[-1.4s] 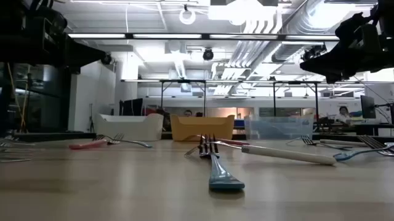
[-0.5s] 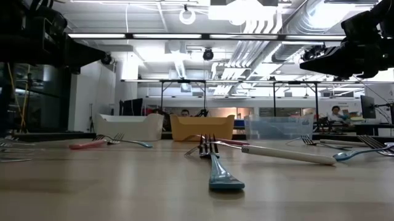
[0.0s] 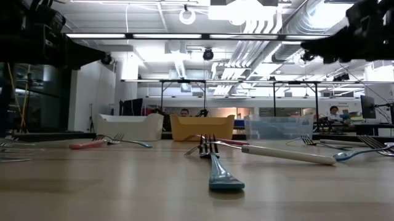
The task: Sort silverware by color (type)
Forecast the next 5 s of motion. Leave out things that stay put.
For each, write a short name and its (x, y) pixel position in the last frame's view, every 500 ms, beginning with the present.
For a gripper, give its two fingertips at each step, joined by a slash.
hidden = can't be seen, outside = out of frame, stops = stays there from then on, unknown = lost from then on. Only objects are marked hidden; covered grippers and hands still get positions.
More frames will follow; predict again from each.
pink-handled fork: (219, 141) (219, 141) (219, 141) (219, 141) (219, 141) (219, 141) (217, 131) (212, 109) (209, 97) (209, 117) hidden
robot's left gripper: (106, 56)/(106, 55) (106, 53)/(106, 53) (106, 46)/(106, 46) (108, 52)/(108, 52) (108, 52)/(108, 52) (108, 53)/(108, 53) (108, 53)/(108, 53) (107, 56)/(107, 56) stops
robot's right gripper: (300, 44)/(300, 44) (295, 29)/(295, 29) (270, 43)/(270, 44) (239, 73)/(243, 76) (221, 113)/(226, 114) (217, 139)/(224, 137) (220, 144)/(222, 143) (214, 112)/(215, 113) (205, 99)/(207, 99) (209, 118)/(211, 118) (210, 124)/(211, 124)

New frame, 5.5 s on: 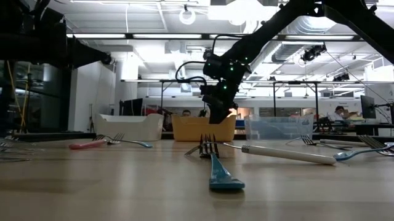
blue-handled fork: (123, 141) (123, 141) (123, 141) (123, 141) (123, 141) (123, 141) (124, 140) (129, 128) (136, 97) (134, 98) hidden
robot's left gripper: (107, 56)/(107, 56) (108, 57)/(108, 57) (114, 61)/(114, 61) (127, 75)/(127, 75) (122, 104)/(122, 104) (127, 129)/(122, 129) (122, 144)/(117, 145) (121, 132)/(120, 132) (140, 93)/(140, 93) (133, 103)/(133, 103) (131, 119)/(131, 119)
robot's right gripper: (210, 126)/(213, 126) (201, 108)/(201, 108) (184, 95)/(184, 95) (211, 75)/(211, 75) (234, 70)/(234, 70) (236, 74)/(236, 74) stops

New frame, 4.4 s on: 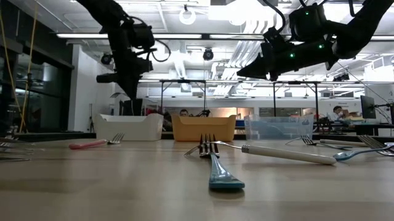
white plastic bin: (129, 127) (126, 127) (124, 127) stops
robot's left gripper: (133, 99)/(133, 99) (133, 118)/(133, 118) (130, 119)/(130, 119) (126, 124)/(125, 124) (127, 120)/(124, 121) (151, 96)/(151, 96) (163, 79)/(163, 79) (152, 71)/(152, 71) stops
robot's right gripper: (236, 74)/(236, 74) (236, 74)/(236, 74) (236, 75)/(236, 75) (236, 75)/(236, 75) (236, 75)/(236, 75) (237, 78)/(237, 78) (243, 94)/(243, 94) (287, 110)/(290, 112) (329, 129)/(331, 129) (329, 141)/(331, 139) (332, 148)/(333, 147)

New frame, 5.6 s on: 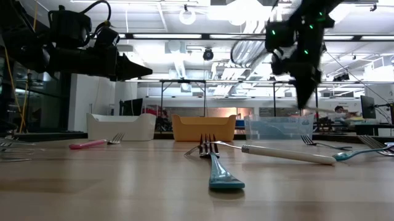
cream-handled fork: (303, 108) (275, 101) (281, 119) (282, 131) (282, 135) stops
blue-handled fork: (374, 151) (374, 151) (374, 151) (374, 151) (374, 151) (374, 151) (374, 151) (374, 151) (374, 151) (380, 152) (307, 111)
robot's left gripper: (152, 72)/(152, 72) (152, 72)/(152, 72) (152, 73)/(152, 73) (152, 77)/(152, 77) (152, 83)/(152, 83) (152, 83)/(152, 83) (153, 83)/(153, 83) (153, 81)/(153, 81) stops
robot's right gripper: (299, 108)/(299, 108) (274, 104)/(274, 103) (280, 122)/(280, 121) (282, 132)/(282, 132) (280, 116)/(280, 115) (261, 91)/(261, 91) (274, 87)/(273, 88) (339, 97)/(331, 102) outside/(381, 144) outside/(385, 162) (361, 134)/(360, 134)

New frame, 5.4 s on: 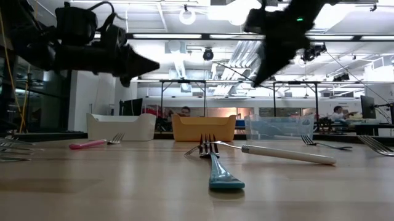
blue-handled fork: (248, 79) (231, 74) (231, 75) (232, 76) (232, 76) (226, 76) (209, 74) (174, 78) (138, 90) (126, 93) (115, 93)
white plastic bin: (121, 127) (121, 127) (121, 127) (121, 127) (121, 127) (121, 127) (121, 127) (121, 127) (118, 127) (105, 127) (98, 127)
robot's left gripper: (160, 65)/(160, 65) (183, 53)/(183, 42) (204, 60)/(205, 48) (210, 62)/(211, 58) (209, 65)/(210, 58) (208, 65)/(208, 64) (197, 65)/(197, 65) (155, 69)/(155, 69) (124, 86)/(124, 86) (115, 98)/(115, 98) (108, 86)/(108, 86)
robot's right gripper: (252, 87)/(251, 87) (230, 79)/(230, 79) (230, 80)/(230, 80) (230, 80)/(230, 79) (232, 81)/(232, 81) (232, 81)/(232, 81) (230, 71)/(231, 67) (231, 67)/(232, 66) (231, 68)/(231, 68) stops

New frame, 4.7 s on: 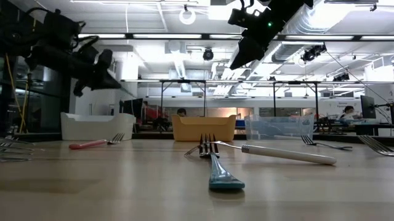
blue-handled fork: (126, 91) (108, 93) (115, 98) (130, 102) (137, 101) hidden hidden hidden hidden hidden hidden
white plastic bin: (98, 127) (98, 127) (101, 127) (122, 126) (136, 127) (140, 127) (140, 127) (140, 127) (135, 128) stops
robot's left gripper: (121, 85)/(121, 85) (101, 81)/(101, 81) (113, 92)/(113, 92) (128, 95)/(128, 95) (131, 96)/(132, 96) (132, 92)/(133, 91) (133, 86)/(135, 85) (133, 106)/(133, 106) (116, 113)/(116, 113) (121, 115)/(121, 115) (118, 123)/(118, 123)

